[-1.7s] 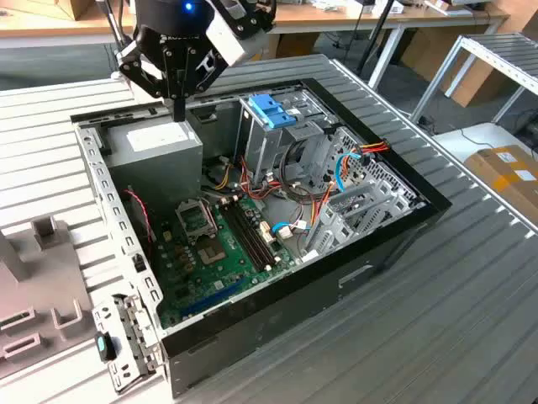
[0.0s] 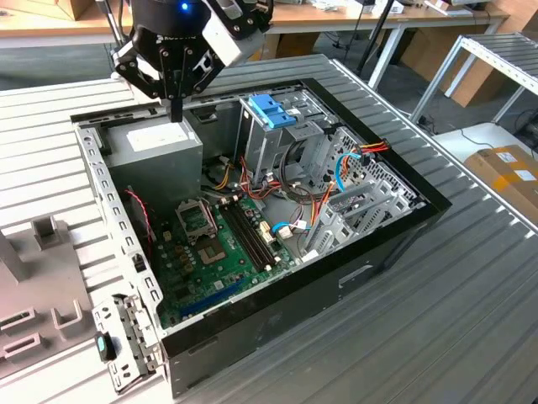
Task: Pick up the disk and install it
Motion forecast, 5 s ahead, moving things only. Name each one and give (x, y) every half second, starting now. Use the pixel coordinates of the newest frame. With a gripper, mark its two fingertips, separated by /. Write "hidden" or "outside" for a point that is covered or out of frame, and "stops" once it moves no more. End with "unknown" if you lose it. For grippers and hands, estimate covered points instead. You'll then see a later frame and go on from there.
gripper: (178, 122)/(178, 122) (178, 122)/(177, 122) (177, 123)/(176, 123) (175, 123)/(175, 123) (174, 123)/(174, 123) (173, 123)/(173, 123) (171, 124)/(171, 124) (169, 124)/(169, 124) (167, 125)/(167, 125) (165, 125)/(164, 125) (161, 126)/(161, 126)

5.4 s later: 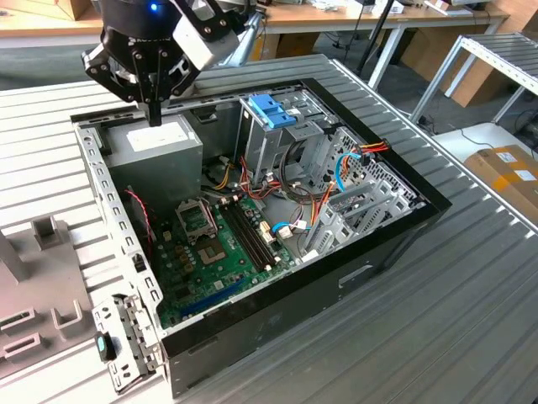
gripper: (158, 127)/(158, 127) (154, 127)/(154, 127) (150, 128)/(150, 128) (146, 129)/(146, 129) (140, 130)/(140, 130) (135, 131)/(135, 131) (131, 132)/(131, 132) (128, 133)/(127, 133) (124, 134)/(124, 134) (120, 134)/(120, 134) (116, 135)/(116, 135)

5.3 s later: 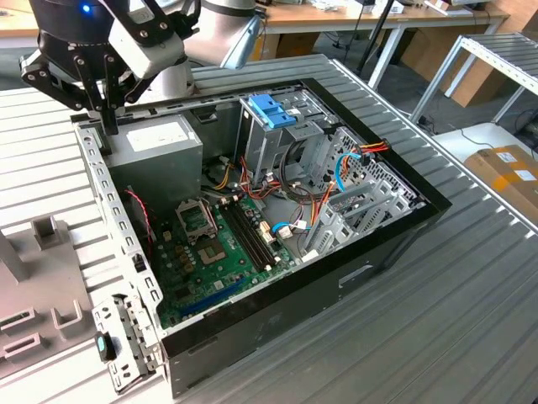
gripper: (114, 136)/(114, 136) (111, 136)/(111, 136) (106, 137)/(106, 137) (101, 138)/(101, 138) (97, 139)/(97, 139) (94, 140)/(94, 140) (91, 141)/(91, 141) (88, 141)/(88, 141) (86, 142)/(85, 142) (82, 142)/(82, 142) (79, 143)/(79, 143)

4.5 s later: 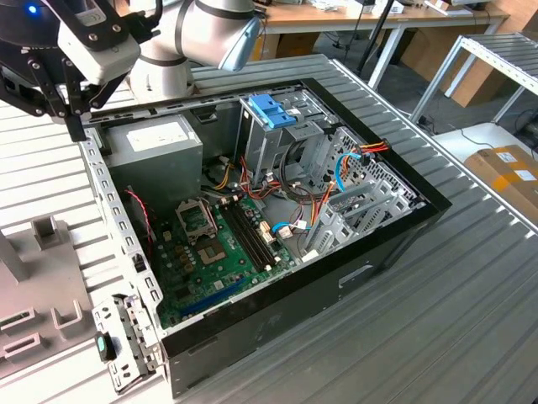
gripper: (82, 142)/(82, 142) (79, 143)/(79, 143) (77, 143)/(77, 143) (74, 144)/(74, 144) (69, 145)/(69, 145) (63, 146)/(63, 146) (58, 147)/(58, 148) (51, 149)/(51, 149) (46, 150)/(46, 150) (40, 151)/(40, 151) (36, 152)/(35, 152)

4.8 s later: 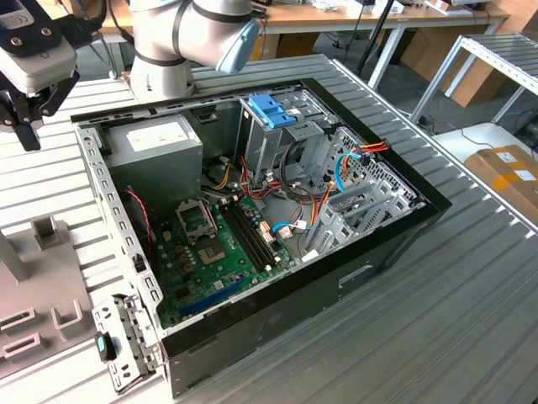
gripper: (38, 152)/(38, 152) (33, 153)/(32, 153) (28, 154)/(27, 154) (22, 155)/(22, 155) (17, 156)/(17, 156) (13, 157)/(12, 157) (7, 158)/(6, 158) (2, 159)/(2, 159) outside outside outside

